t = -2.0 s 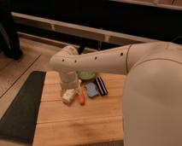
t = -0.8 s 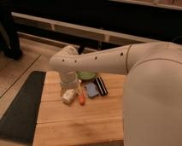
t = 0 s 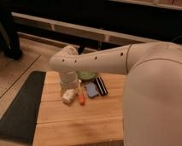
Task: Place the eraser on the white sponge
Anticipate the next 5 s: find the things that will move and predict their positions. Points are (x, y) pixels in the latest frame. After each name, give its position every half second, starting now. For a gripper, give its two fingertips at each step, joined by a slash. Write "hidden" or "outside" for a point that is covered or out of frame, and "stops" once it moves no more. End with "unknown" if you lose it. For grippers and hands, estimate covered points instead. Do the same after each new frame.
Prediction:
robot's right gripper: (63, 96)/(81, 94) (74, 96)/(91, 93) (94, 89)/(111, 82) (98, 80)/(115, 73) (104, 85)/(119, 76) (114, 84)/(128, 77) (116, 85)/(129, 79) (118, 86)/(131, 80) (115, 84)/(125, 79) (105, 84)/(113, 78) (100, 85)/(108, 79)

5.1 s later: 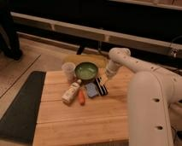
black eraser with white stripes: (101, 86) (101, 86) (101, 86) (101, 87) (101, 87) (101, 87) (101, 87) (102, 86) (101, 84) (97, 84) (92, 86)
robot's right gripper: (100, 85)/(108, 79) (100, 86)/(108, 79) (95, 88)/(102, 81) (94, 91)/(101, 84) (96, 89)/(103, 82) (98, 88)/(105, 82) (98, 88)/(104, 83) (101, 86)/(102, 85) (100, 83)/(100, 83) (96, 82)/(96, 82) (90, 86)/(91, 85)

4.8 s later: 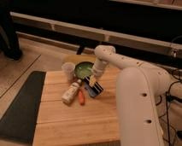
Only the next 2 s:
robot's right gripper: (92, 84)/(93, 84) (90, 88)/(91, 87) (90, 89)/(93, 86) (90, 89)/(93, 87) (89, 91)/(94, 85)

